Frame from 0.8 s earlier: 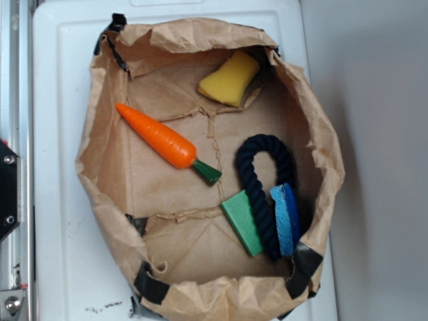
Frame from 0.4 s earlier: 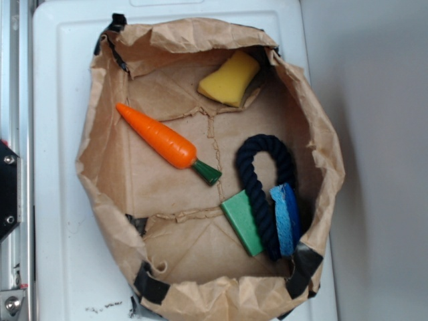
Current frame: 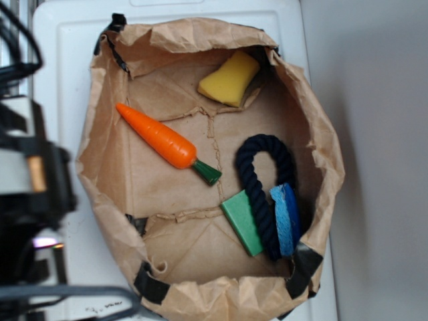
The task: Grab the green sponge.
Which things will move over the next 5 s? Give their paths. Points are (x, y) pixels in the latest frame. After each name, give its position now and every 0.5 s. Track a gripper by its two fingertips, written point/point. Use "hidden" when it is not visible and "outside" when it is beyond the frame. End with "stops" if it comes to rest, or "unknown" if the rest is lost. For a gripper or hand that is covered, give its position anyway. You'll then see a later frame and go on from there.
yellow-green sponge: (229, 79) hidden hidden hidden hidden hidden (229, 79) (229, 79) (232, 78) (236, 76) (238, 76)
black robot gripper: outside outside (222, 199)/(194, 124) (221, 199)/(193, 124) (229, 187)/(197, 117) (229, 165)/(196, 99) (229, 143)/(196, 81) (227, 115)/(191, 59) (237, 111)/(197, 58) (265, 141)/(216, 88) (274, 148)/(217, 95)

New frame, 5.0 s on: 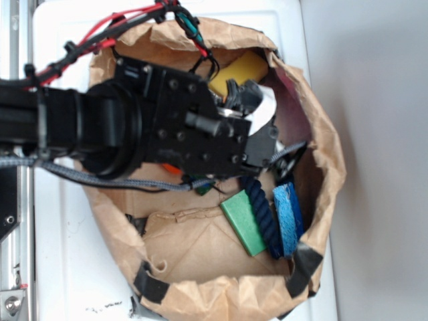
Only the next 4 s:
yellow-green sponge: (238, 76) hidden hidden hidden hidden hidden hidden hidden (209, 96)
black robot gripper: (274, 148)/(217, 95) (266, 145)/(223, 80) (269, 148)/(227, 77) (257, 127)/(204, 66) (262, 124)/(211, 63) (269, 122)/(219, 60) (267, 115)/(229, 68) (238, 122)/(205, 69) (209, 130)/(182, 70)

